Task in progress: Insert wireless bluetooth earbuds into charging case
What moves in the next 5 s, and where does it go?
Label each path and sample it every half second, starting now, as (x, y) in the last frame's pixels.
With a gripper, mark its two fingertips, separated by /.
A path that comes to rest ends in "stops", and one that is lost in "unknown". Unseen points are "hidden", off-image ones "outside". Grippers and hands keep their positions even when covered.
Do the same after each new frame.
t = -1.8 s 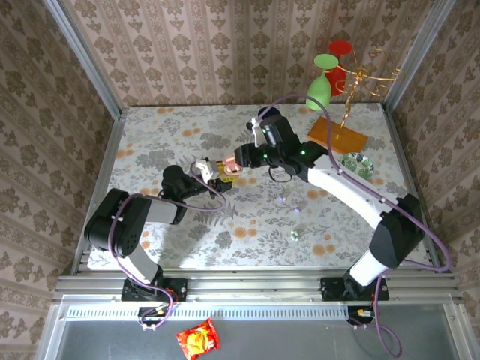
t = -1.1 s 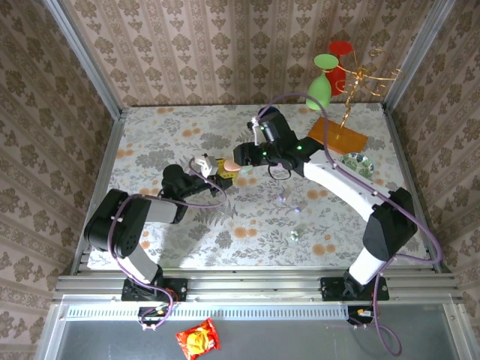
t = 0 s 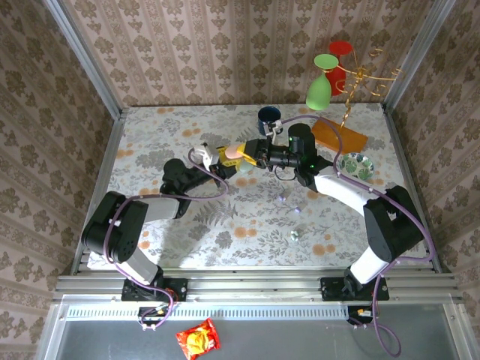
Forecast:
peach pink earbud case: (234, 151) (235, 152) (275, 162) (296, 176) (299, 177) (299, 177) hidden hidden hidden (299, 177) (299, 177)
lavender earbud case: hidden hidden (196, 176) (196, 176) hidden hidden hidden hidden hidden (231, 175) (241, 176)
robot's left gripper: (237, 151)/(241, 159) (236, 149)/(245, 165) (236, 165)/(247, 189) (233, 173)/(246, 194) (201, 160)/(225, 171) (178, 171)/(202, 170) (184, 177)/(201, 176) (188, 178)/(198, 178) (195, 169)/(204, 170) (230, 174)/(235, 180) (239, 174)/(243, 181)
robot's right gripper: (238, 149)/(240, 152) (240, 150)/(242, 152) (282, 160)/(285, 163) (298, 170)/(303, 175) (299, 162)/(310, 169) (267, 166)/(281, 167) (266, 168)/(280, 168) (266, 169)/(281, 169) (262, 167)/(275, 168) (250, 166)/(262, 168) (242, 170)/(250, 173)

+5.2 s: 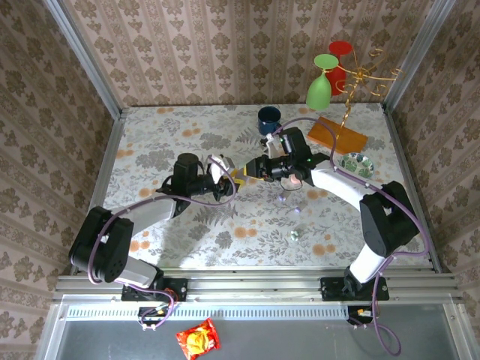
lavender earbud case: (241, 175) (239, 171) (233, 157) (231, 148) (232, 148) (232, 148) (231, 153) (230, 159) (231, 168) (231, 170) (232, 173)
robot's left gripper: (240, 173)/(244, 180) (231, 169)/(242, 187) (226, 153)/(237, 173) (229, 145)/(238, 163) (231, 142)/(238, 156) (234, 145)/(239, 156) (234, 146)/(238, 155) (232, 156)/(235, 164) (233, 167)/(235, 176) (234, 170)/(236, 179) (235, 173)/(236, 182)
robot's right gripper: (242, 172)/(247, 173) (241, 167)/(244, 168) (238, 152)/(239, 155) (239, 144)/(238, 148) (239, 145)/(238, 149) (239, 145)/(238, 149) (239, 144)/(238, 150) (248, 147)/(253, 152) (237, 181)/(244, 164) (237, 176)/(245, 160) (236, 165)/(245, 152)

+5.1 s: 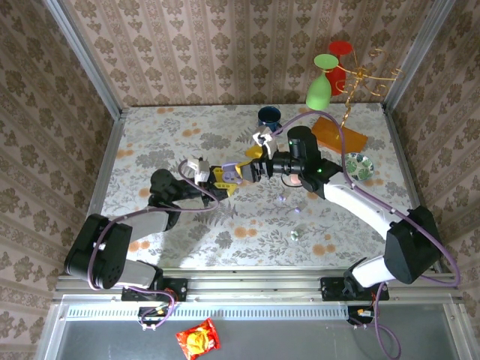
lavender earbud case: (233, 174) (233, 173) (233, 173) (233, 173) (236, 173) (240, 176) (241, 175) (242, 173) stops
robot's left gripper: (235, 175)/(237, 184) (236, 176)/(237, 185) (236, 177)/(237, 185) (236, 176)/(237, 184) (237, 174)/(238, 183) (245, 179)/(244, 188) (245, 174)/(245, 190) (244, 170)/(245, 188) (245, 172)/(245, 186) stops
robot's right gripper: (236, 165)/(245, 152) (234, 166)/(238, 159) (234, 166)/(235, 165) (242, 170)/(248, 158) (252, 172)/(260, 158) (243, 169)/(244, 166) (243, 167)/(244, 167) (246, 164)/(246, 163) stops

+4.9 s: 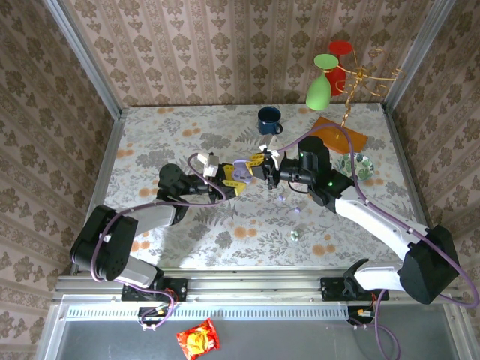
lavender earbud case: (242, 172) (242, 172) (242, 173) (240, 169) (233, 163) (219, 157) (207, 152) (204, 152) (204, 153) (204, 153) (209, 155)
robot's left gripper: (246, 174)/(246, 184) (246, 174)/(246, 184) (246, 174)/(246, 184) (244, 173)/(244, 181) (236, 165)/(237, 173) (221, 159)/(223, 166) (209, 156)/(212, 163) stops
robot's right gripper: (246, 163)/(246, 162) (246, 163)/(246, 162) (246, 164)/(246, 163) (245, 167)/(250, 156) (272, 162)/(286, 152) (279, 180)/(295, 174) (270, 194)/(283, 185) (276, 198)/(282, 191) (278, 198)/(284, 192) (280, 196)/(283, 194) (282, 194)/(284, 193)

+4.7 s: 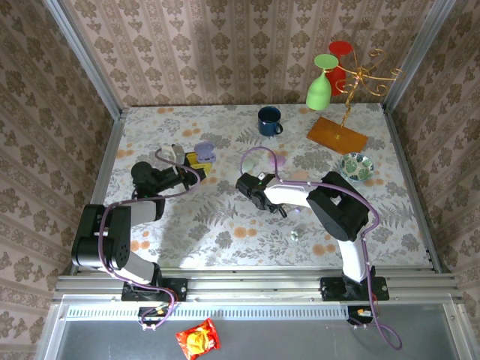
lavender earbud case: (204, 153) (212, 156) (222, 160) (229, 161) (236, 162) (242, 163) (243, 163) (244, 163) (243, 163) (236, 162) (233, 161)
lavender earbud: hidden hidden (272, 181) (265, 174) (251, 169) (240, 166) (240, 166) (240, 167) (239, 168) (232, 166) (229, 166)
robot's left gripper: (208, 156)/(211, 163) (214, 159)/(217, 166) (225, 164)/(227, 172) (231, 164)/(234, 171) (238, 166)/(241, 174) (245, 165)/(248, 173) (246, 165)/(249, 173) (246, 165)/(250, 173) (245, 164)/(249, 172) (238, 164)/(241, 172) (233, 163)/(237, 171)
robot's right gripper: (281, 195)/(283, 193) (282, 189)/(285, 188) (278, 181)/(280, 181) (265, 167)/(267, 168) (246, 158)/(248, 159) (241, 161)/(243, 161) (241, 163)/(242, 163) (239, 164)/(244, 165) (246, 163)/(254, 163) (290, 174)/(302, 174) (290, 201)/(303, 201)

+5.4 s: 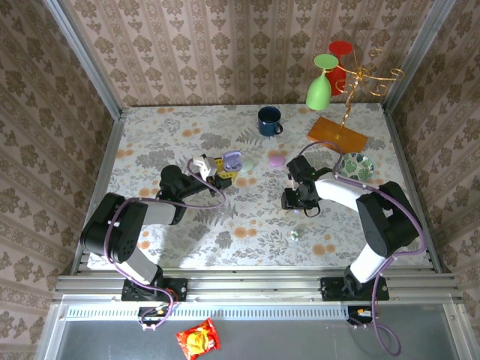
lavender earbud case: (233, 161) (232, 161) (232, 161) (232, 161) (232, 161) (232, 161) (231, 162) (231, 165) (233, 169) (234, 171) (235, 173)
lavender earbud: (229, 166) (229, 166) (229, 166) (229, 166) (229, 166) (229, 166) (228, 167) (228, 170) (229, 173) (231, 175) (232, 176)
robot's left gripper: (233, 163)/(237, 171) (233, 163)/(237, 171) (232, 163)/(236, 171) (232, 163)/(236, 171) (232, 163)/(236, 171) (232, 163)/(236, 171) (232, 163)/(236, 171) (233, 166)/(236, 174) (233, 171)/(236, 179) (236, 174)/(239, 183) (236, 175)/(239, 183)
robot's right gripper: (285, 204)/(295, 204) (276, 206)/(287, 205) (291, 203)/(300, 207) (293, 205)/(299, 210) (294, 208)/(300, 214) (293, 209)/(297, 213) (294, 210)/(297, 212) (283, 202)/(287, 203) (261, 188)/(266, 185) (243, 170)/(247, 166) (240, 176)/(243, 172)

